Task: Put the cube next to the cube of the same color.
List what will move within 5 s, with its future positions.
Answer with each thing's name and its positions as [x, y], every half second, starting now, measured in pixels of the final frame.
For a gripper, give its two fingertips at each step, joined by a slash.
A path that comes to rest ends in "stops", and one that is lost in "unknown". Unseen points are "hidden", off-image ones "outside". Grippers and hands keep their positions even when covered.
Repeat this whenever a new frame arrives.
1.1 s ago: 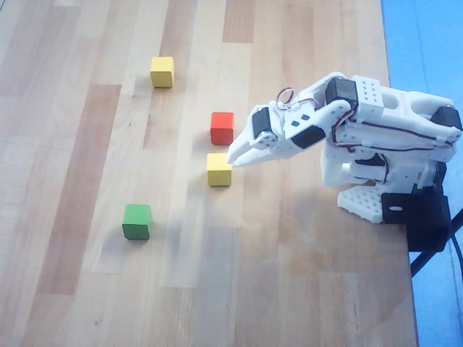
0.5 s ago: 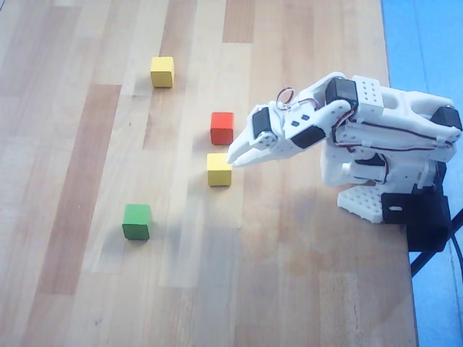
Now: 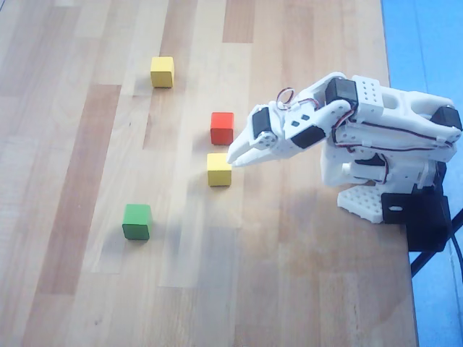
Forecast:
yellow cube: [219, 169] [219, 169] [219, 169] [219, 169] [219, 169] [219, 169] [219, 169] [219, 169] [221, 169] [197, 126] [173, 82]
white robot gripper: [228, 162]/[233, 166] [228, 162]/[233, 166] [228, 162]/[233, 166] [227, 160]/[233, 164] [224, 153]/[231, 154] [220, 145]/[229, 145] [179, 158]/[238, 153] [202, 166]/[253, 162] [203, 173]/[252, 168] [179, 126]/[221, 121] [156, 79]/[191, 75]

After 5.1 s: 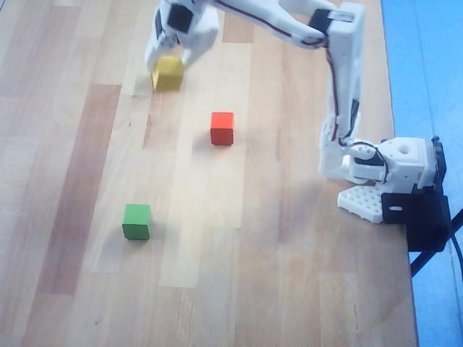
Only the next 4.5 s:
yellow cube: [169, 74] [166, 78] [163, 82] [160, 85] [156, 88] stops
white robot gripper: [151, 70]/[184, 66] [150, 74]/[181, 72] [148, 79]/[177, 77] [139, 78]/[177, 82] [128, 62]/[175, 75] [144, 28]/[172, 51] [208, 117]/[216, 125] [224, 138]/[228, 144] [227, 143]/[231, 148] [231, 147]/[235, 152]

